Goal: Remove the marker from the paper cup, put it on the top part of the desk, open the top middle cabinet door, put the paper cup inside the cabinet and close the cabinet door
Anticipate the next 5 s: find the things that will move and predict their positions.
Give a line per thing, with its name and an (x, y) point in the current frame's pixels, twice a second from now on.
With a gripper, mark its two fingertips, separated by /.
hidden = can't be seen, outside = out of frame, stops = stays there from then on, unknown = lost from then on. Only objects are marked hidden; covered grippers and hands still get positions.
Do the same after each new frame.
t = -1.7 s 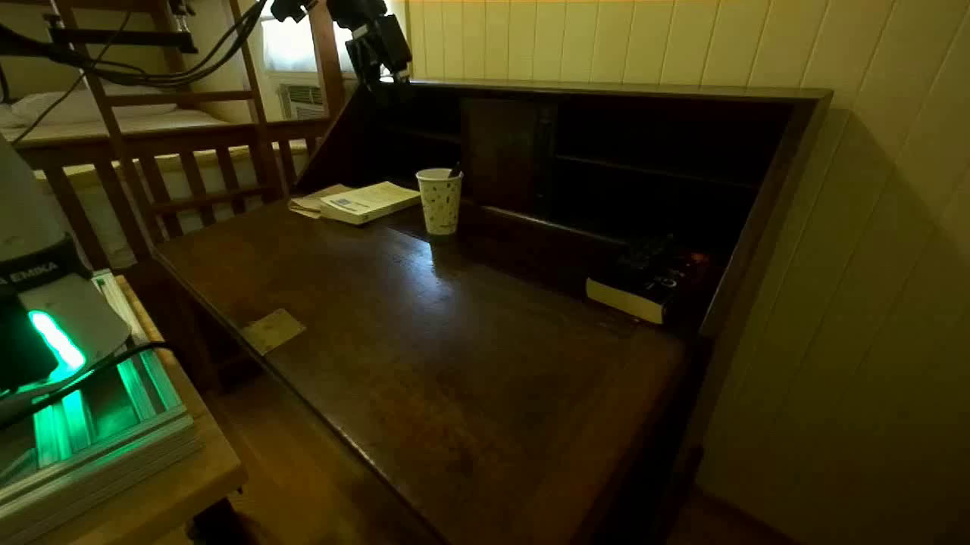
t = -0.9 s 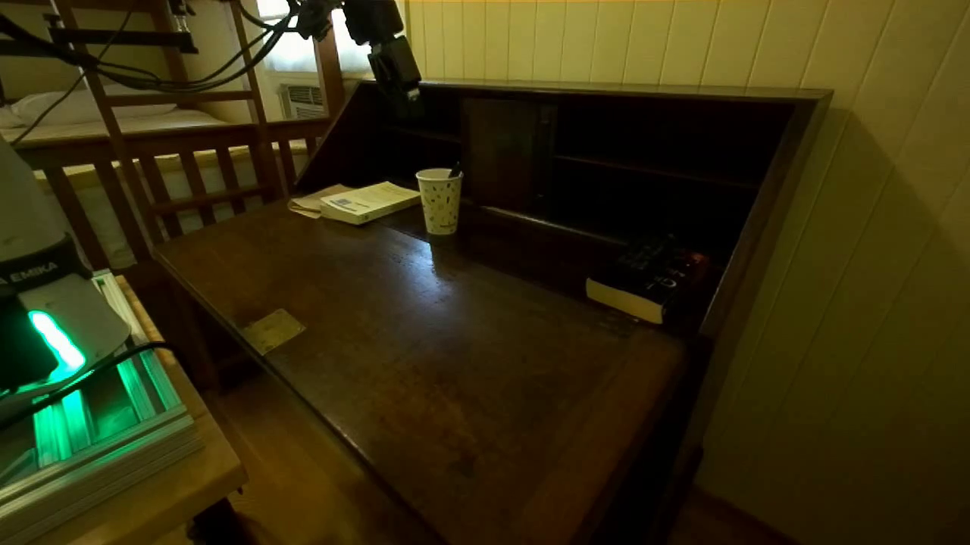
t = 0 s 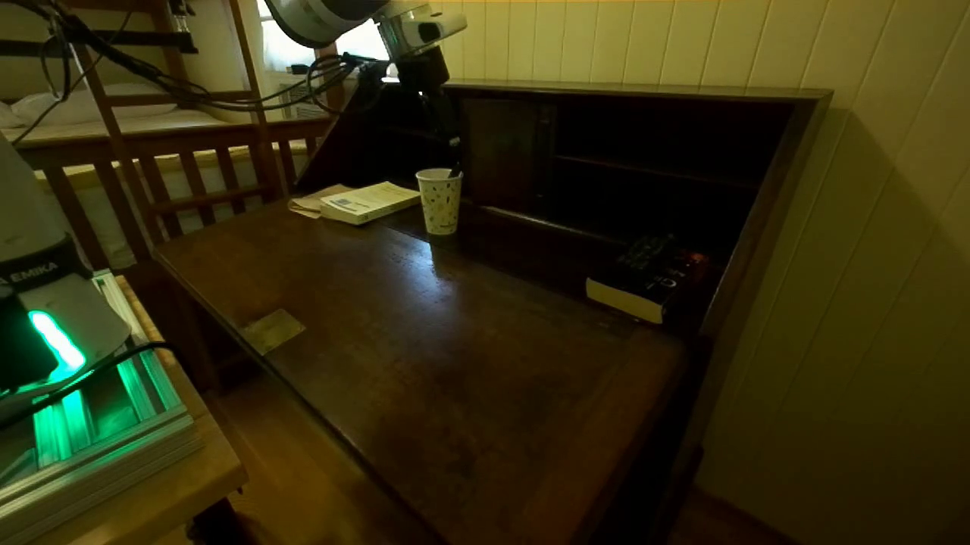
grey marker with black cap: (447, 195) (447, 195) (447, 195) (447, 195) (447, 195) (448, 192) (451, 179) (455, 150) (465, 114) (492, 79) (528, 47)
gripper: (460, 158)/(449, 149) (466, 163)/(456, 153) (463, 170)/(456, 162) (464, 172)/(459, 168) (464, 172)/(461, 169) (463, 170)/(461, 167) (471, 154)/(469, 151) (476, 124)/(474, 121) (481, 80)/(480, 78) (511, 39)/(508, 39) outside

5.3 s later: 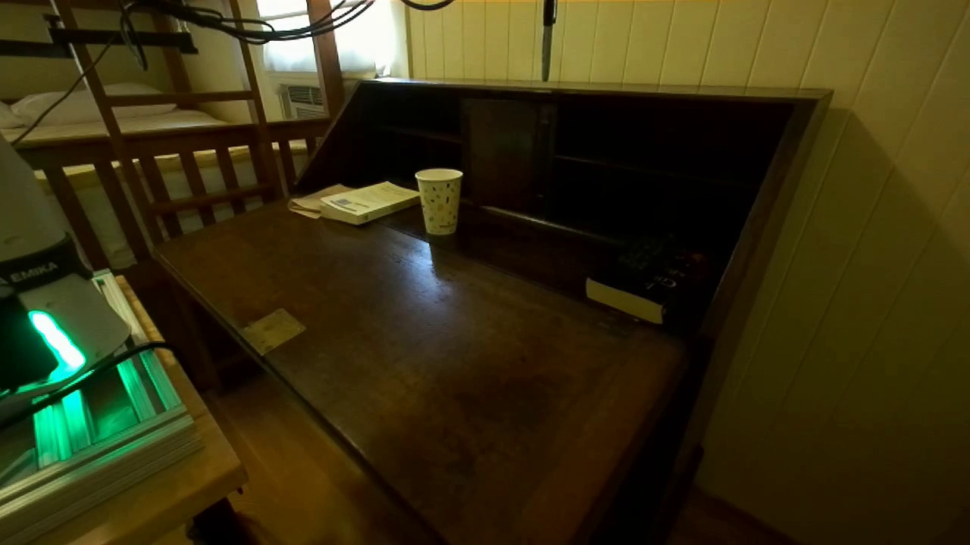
grey marker with black cap: (547, 35) (583, 8) (582, 23) (582, 27) (583, 36) (588, 52) (591, 62) (602, 81) stops
gripper: outside outside outside outside outside (585, 13)/(579, 16) (577, 32)/(569, 36) (580, 26)/(559, 38) (579, 25)/(555, 36) (564, 18)/(543, 27) (546, 9)/(525, 18)

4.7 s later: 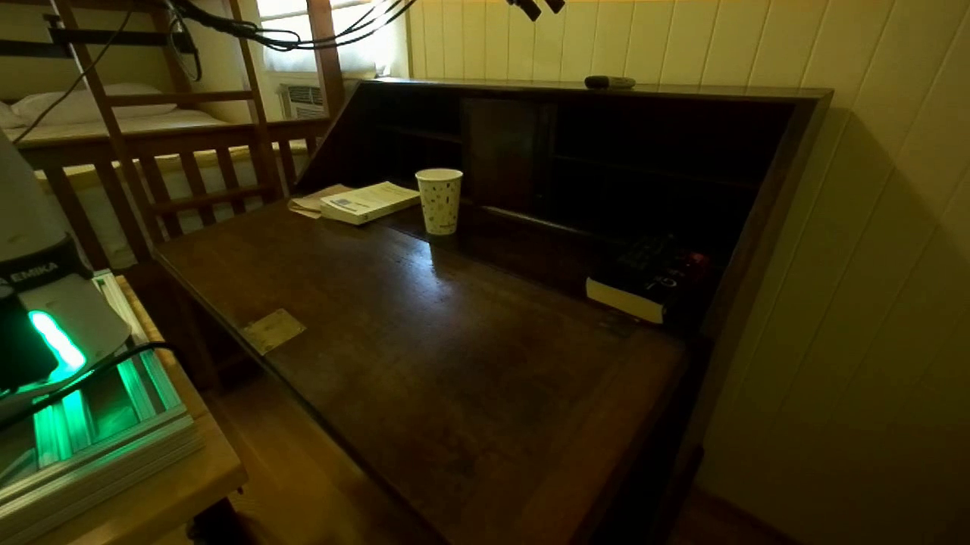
gripper: (559, 8)/(538, 17) (530, 19)/(510, 26) (503, 46)/(484, 53) (485, 73)/(466, 74) (483, 90)/(463, 90) (487, 97)/(468, 95) (490, 100)/(470, 98) (493, 101)/(473, 100) (493, 99)/(472, 100) (489, 105)/(467, 113) (490, 103)/(467, 116)

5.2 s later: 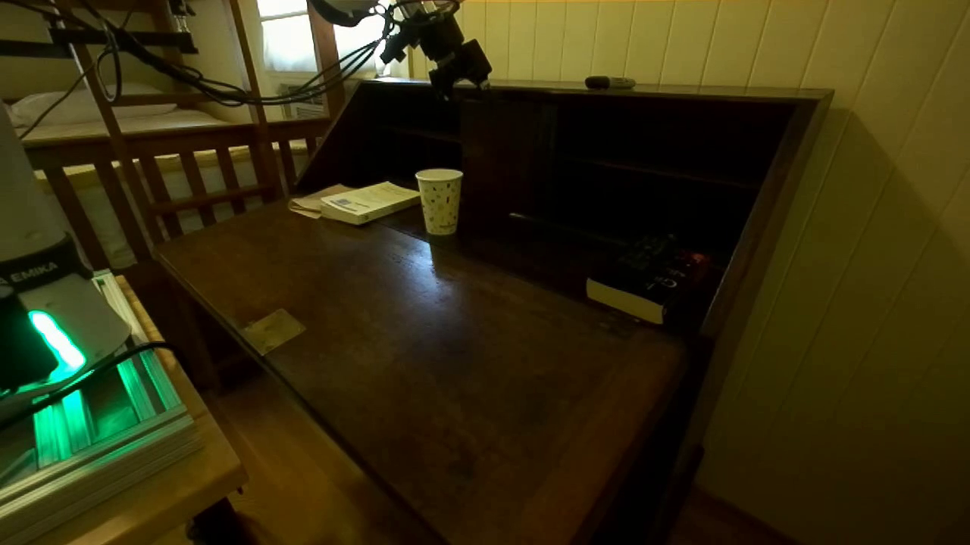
dark wooden cabinet door: (502, 160) (502, 161) (508, 163) (520, 165) stops
gripper: (490, 103)/(467, 116) (488, 102)/(465, 119) (507, 93)/(481, 121) (527, 86)/(500, 120) (534, 82)/(507, 118) (513, 75)/(490, 103) (474, 88)/(458, 106) (468, 94)/(453, 110) (454, 119)/(440, 128) (452, 146)/(437, 149) (454, 161)/(437, 160)

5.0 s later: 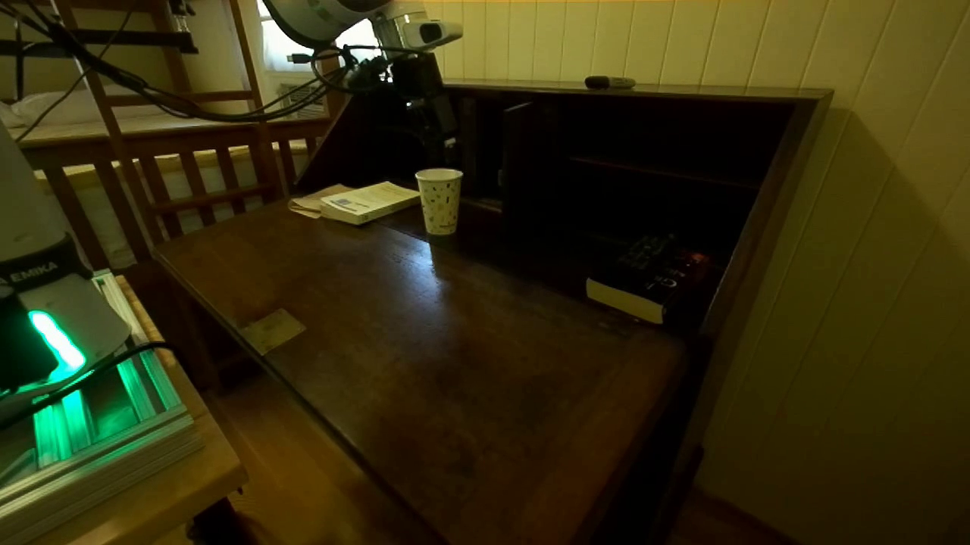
patterned white paper cup: (440, 201) (440, 201) (448, 198) (465, 193) (486, 190) (497, 184) (503, 179) (508, 174) stops
gripper: (454, 161)/(437, 160) (455, 178)/(439, 176) (456, 192)/(449, 191) (475, 182)/(475, 181) (496, 178)/(495, 178) (504, 175)/(503, 174) (508, 168)/(507, 168) stops

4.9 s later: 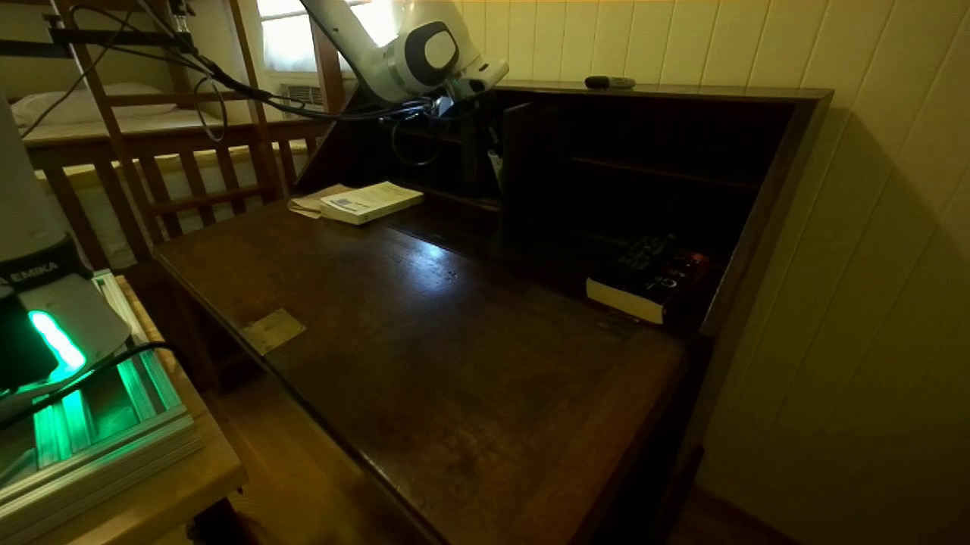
gripper: (514, 167)/(514, 166) (514, 167)/(513, 164) (515, 166)/(511, 155) (516, 163)/(512, 154) (519, 155)/(513, 148) (515, 152)/(508, 148) (495, 150)/(487, 146) (483, 140)/(475, 138) (470, 136)/(461, 134) (461, 121)/(448, 122) (466, 101)/(449, 109)

